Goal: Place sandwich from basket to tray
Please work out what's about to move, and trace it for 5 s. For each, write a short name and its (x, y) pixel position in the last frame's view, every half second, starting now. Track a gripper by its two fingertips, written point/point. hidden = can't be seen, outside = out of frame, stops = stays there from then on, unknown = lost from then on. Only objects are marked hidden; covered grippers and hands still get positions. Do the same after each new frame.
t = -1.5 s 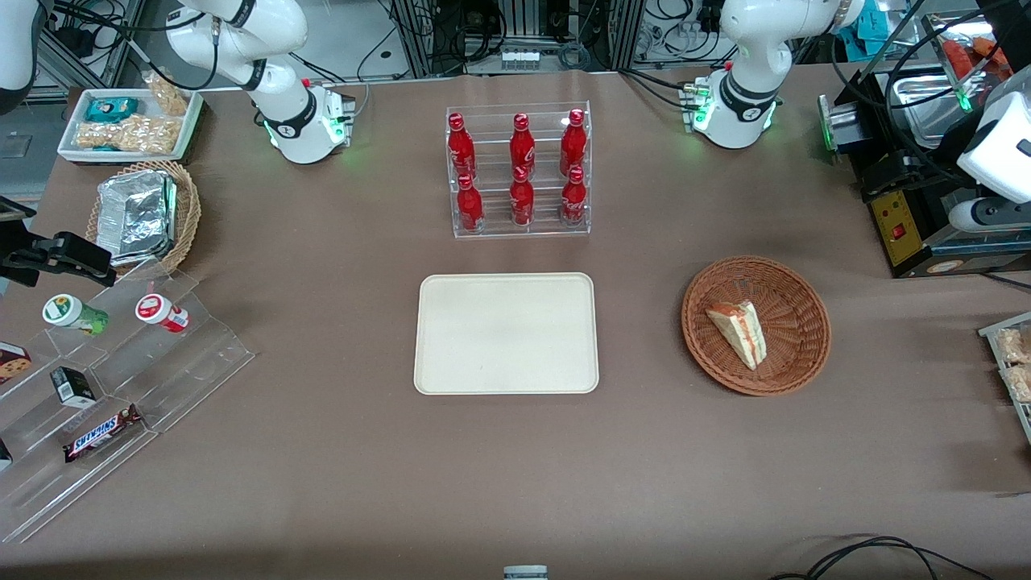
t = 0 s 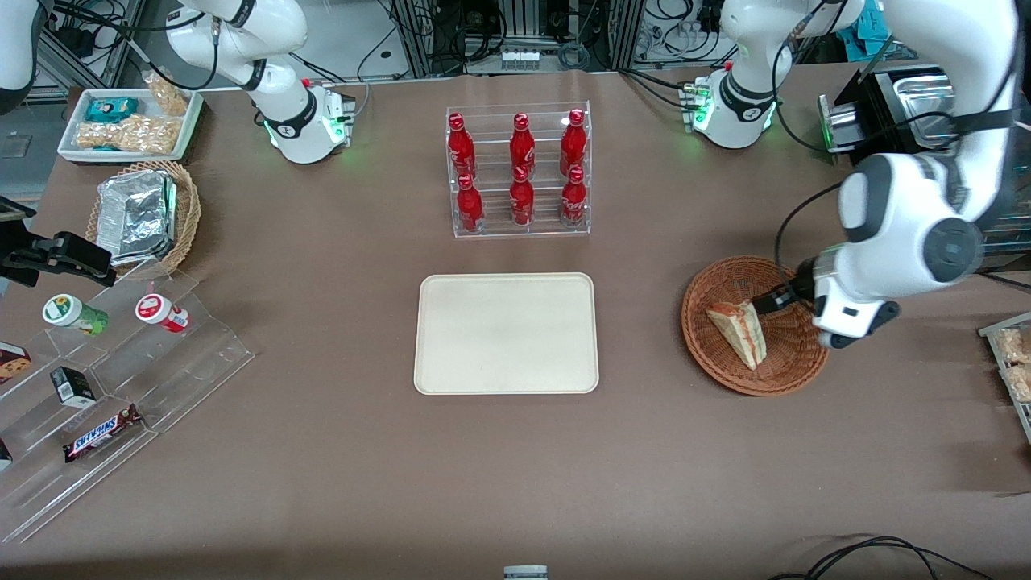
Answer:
triangular sandwich: (739, 332) (739, 332) (741, 334) (745, 336) (693, 319) (580, 313) (523, 327) (507, 337) stops
gripper: (756, 302)/(795, 280) (726, 317)/(754, 289) (714, 322)/(740, 294) (732, 320)/(740, 309) (698, 306)/(704, 301) (577, 273)/(584, 271) (521, 297)/(528, 296) (502, 317)/(513, 314) (486, 323)/(524, 310) (539, 319)/(586, 297) (728, 257)/(788, 237)

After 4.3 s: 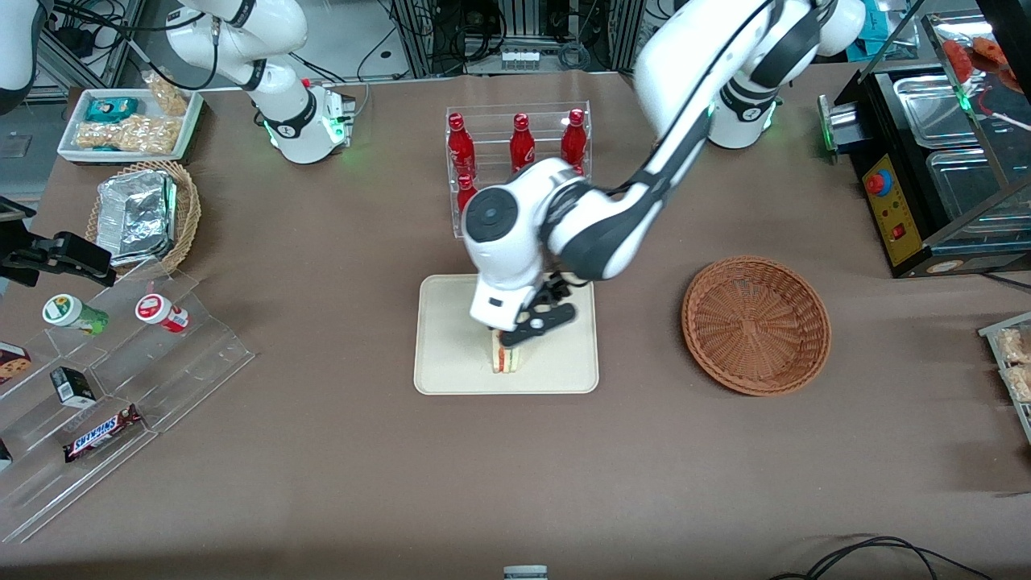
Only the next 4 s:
gripper: (512, 326)/(556, 306) (649, 282)/(705, 263) (817, 235)/(882, 219) (852, 228)/(919, 221) (848, 203)/(917, 197) (849, 182)/(916, 171) (862, 203)/(927, 190) (867, 233)/(932, 222) (864, 236)/(929, 226)

